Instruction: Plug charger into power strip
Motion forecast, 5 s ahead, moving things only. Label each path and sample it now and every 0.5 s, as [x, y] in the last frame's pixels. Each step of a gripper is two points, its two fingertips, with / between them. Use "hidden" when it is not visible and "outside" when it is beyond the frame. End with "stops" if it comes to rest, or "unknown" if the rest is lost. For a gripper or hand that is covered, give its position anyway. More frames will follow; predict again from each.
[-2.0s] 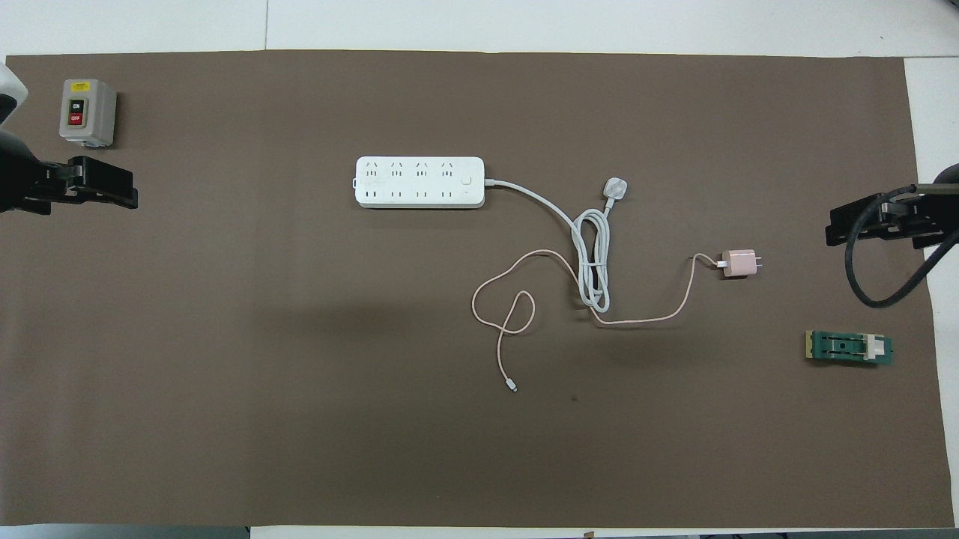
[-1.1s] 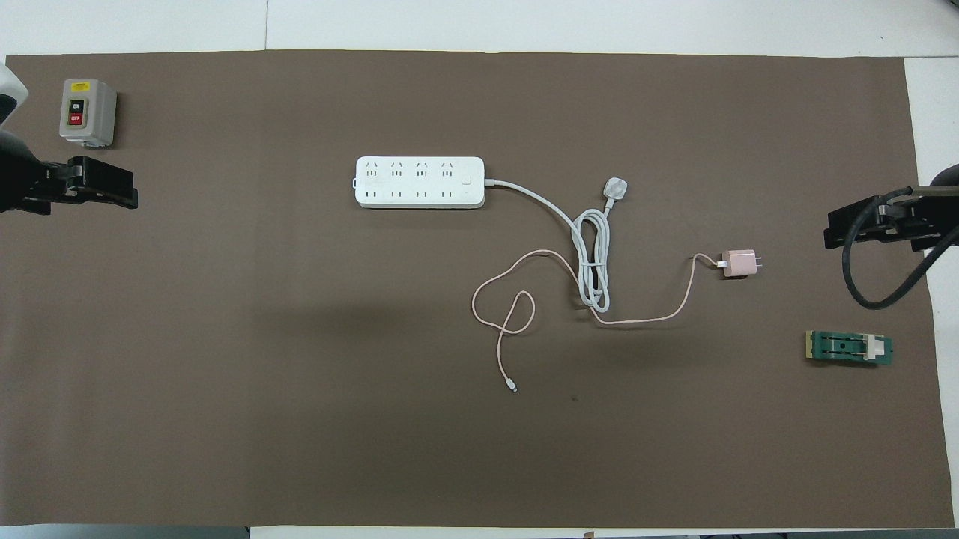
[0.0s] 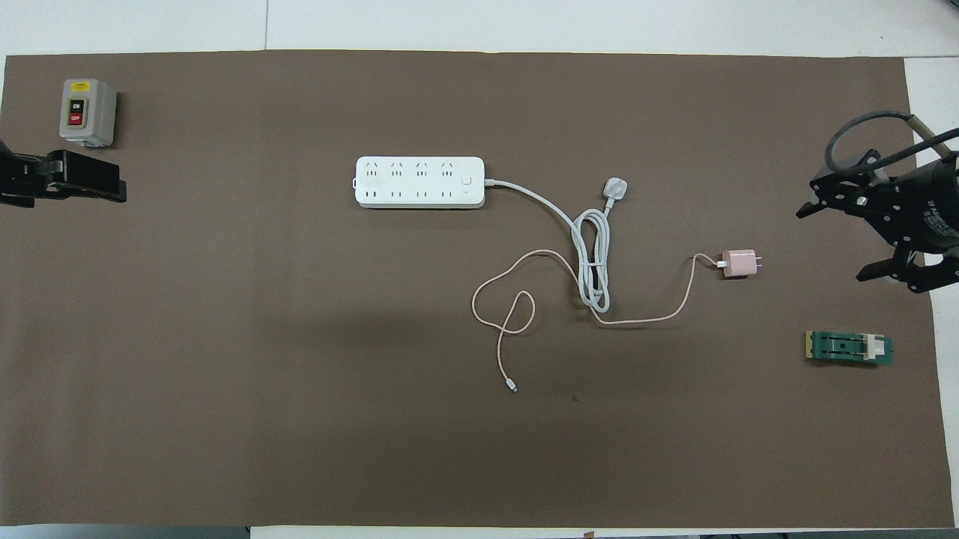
pink charger with cable: [740, 264] [740, 264] [740, 264] [740, 264] [740, 264] [740, 264] [740, 264] [740, 265] [740, 267] [739, 268] [683, 216]
robot's left gripper: [115, 194]/[28, 200] [99, 199]/[9, 206] [83, 200]/outside [94, 195]/[12, 226] [135, 181]/[74, 226] [215, 150]/[169, 192] [314, 108]/[282, 151] [266, 93]/[261, 136] [262, 132]/[273, 170] [320, 212]/[335, 235] [371, 246]/[389, 264]
robot's right gripper: [860, 270]/[803, 213] [804, 284]/[788, 216] [779, 296]/[774, 236] [773, 301]/[767, 245] [767, 297]/[757, 244] [762, 299]/[751, 249] [759, 299]/[749, 248] [748, 294]/[738, 246] [747, 292]/[736, 248] [736, 274]/[730, 248] [682, 222]/[680, 193]

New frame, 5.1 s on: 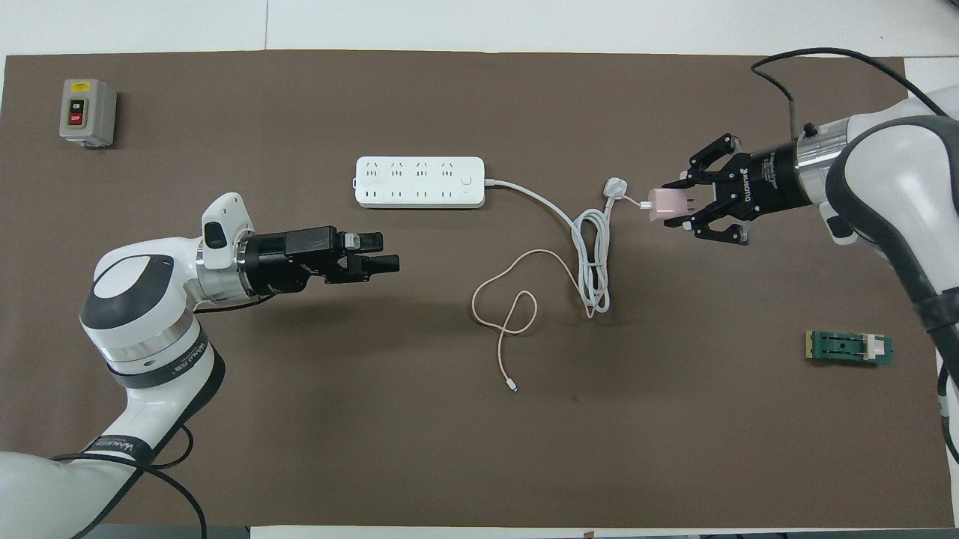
pink charger with cable: [670, 204] [593, 206] [534, 205] [489, 221] [448, 243] [435, 251] [429, 253] [420, 259] [413, 253] stops
robot's left gripper: [378, 241]/[394, 261] [391, 237]/[401, 256] [395, 231]/[402, 248] [394, 228]/[401, 244] [394, 227]/[401, 244] [395, 227]/[402, 244] [395, 227]/[402, 244] [395, 227]/[402, 243] [395, 228]/[403, 243] [399, 233]/[407, 248] [394, 238]/[400, 252]
robot's right gripper: [665, 221]/[663, 191] [591, 226]/[591, 194] [519, 224]/[523, 193] [472, 241]/[477, 209] [440, 266]/[443, 234] [428, 275]/[432, 243] [429, 272]/[433, 241] [419, 278]/[423, 248] [413, 270]/[418, 239] stops

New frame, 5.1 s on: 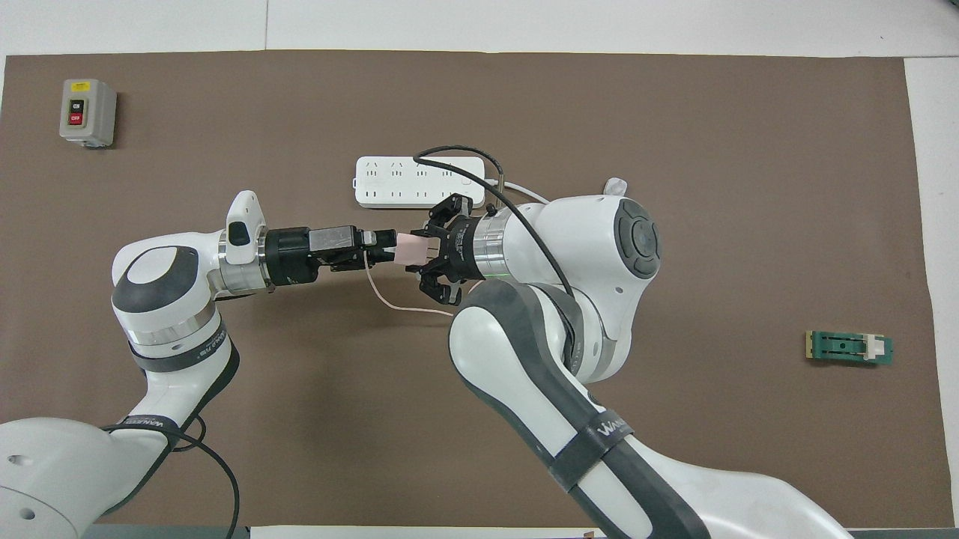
pink charger with cable: [412, 250] [412, 250] [412, 250] [412, 250] [412, 250] [412, 250] [408, 246] [383, 222] [330, 209] [260, 197] [220, 196]
robot's left gripper: [393, 237]/[398, 250] [393, 238]/[399, 252] [395, 242]/[399, 254] [396, 236]/[399, 248] [396, 235]/[398, 247] [404, 240]/[404, 243] [401, 239]/[402, 243] [376, 213]/[376, 219] [324, 189]/[321, 198] [244, 185]/[236, 194] [215, 185]/[201, 191]
robot's right gripper: [411, 266]/[415, 236] [411, 266]/[415, 236] [412, 266]/[415, 236] [412, 266]/[416, 236] [412, 266]/[416, 236] [411, 266]/[415, 236] [409, 266]/[413, 235] [422, 272]/[431, 211] [476, 256]/[470, 193] [603, 257]/[571, 200] [774, 269]/[707, 232]

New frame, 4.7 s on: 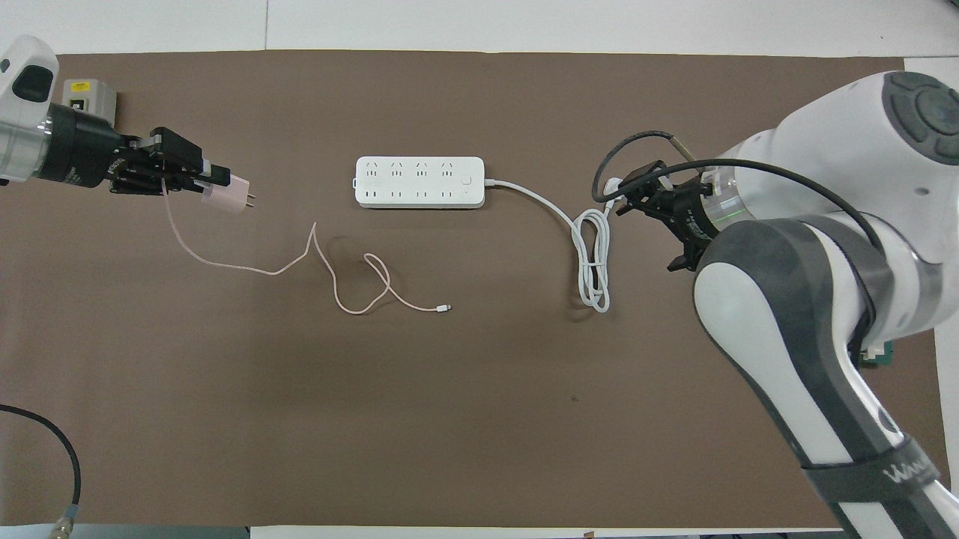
pink charger with cable: [226, 193] [215, 197] [183, 178] [176, 177] [198, 183] [216, 176] [296, 159] [335, 172] hidden hidden hidden
robot's left gripper: [225, 179]/[213, 187] [211, 182]/[197, 189] [178, 160]/[163, 171] [181, 162]/[167, 180] [204, 172]/[189, 190] [223, 148]/[214, 169] [288, 144]/[285, 165] [338, 170]/[338, 190] [358, 188]/[359, 206] [359, 180]/[360, 198] [355, 176]/[354, 194]
robot's right gripper: [667, 261]/[621, 210] [836, 271]/[760, 245] [861, 248]/[781, 239] [866, 239]/[786, 232] [865, 241]/[785, 234] [911, 258]/[833, 256] [919, 250]/[840, 249] stops

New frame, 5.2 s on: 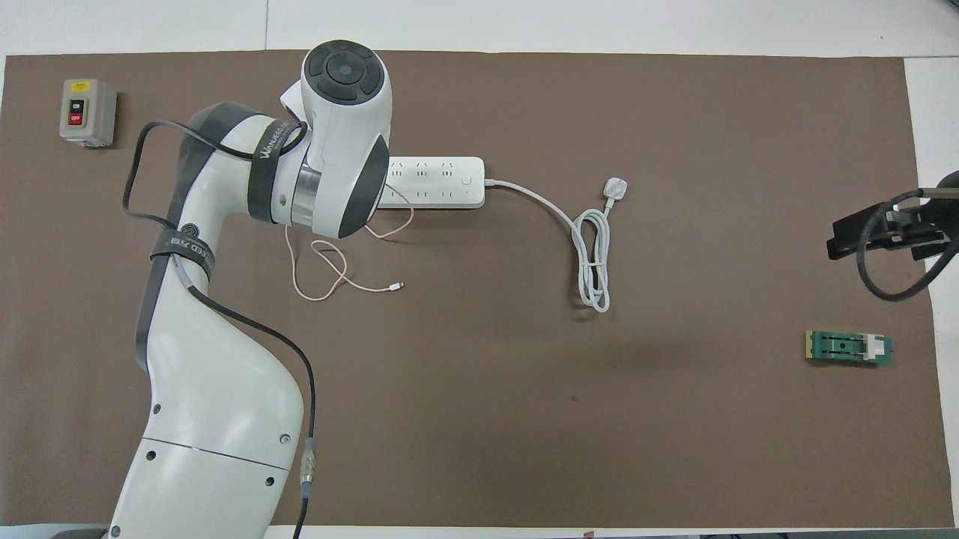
robot's left gripper: [355, 175]/[355, 193] [355, 175]/[355, 193] [356, 175]/[355, 193] [363, 175]/[362, 193] [367, 175]/[365, 193] [367, 177]/[363, 194] [365, 177]/[362, 194] [336, 172]/[333, 190] [332, 173]/[330, 191] [346, 184]/[345, 202] [346, 181]/[345, 199]

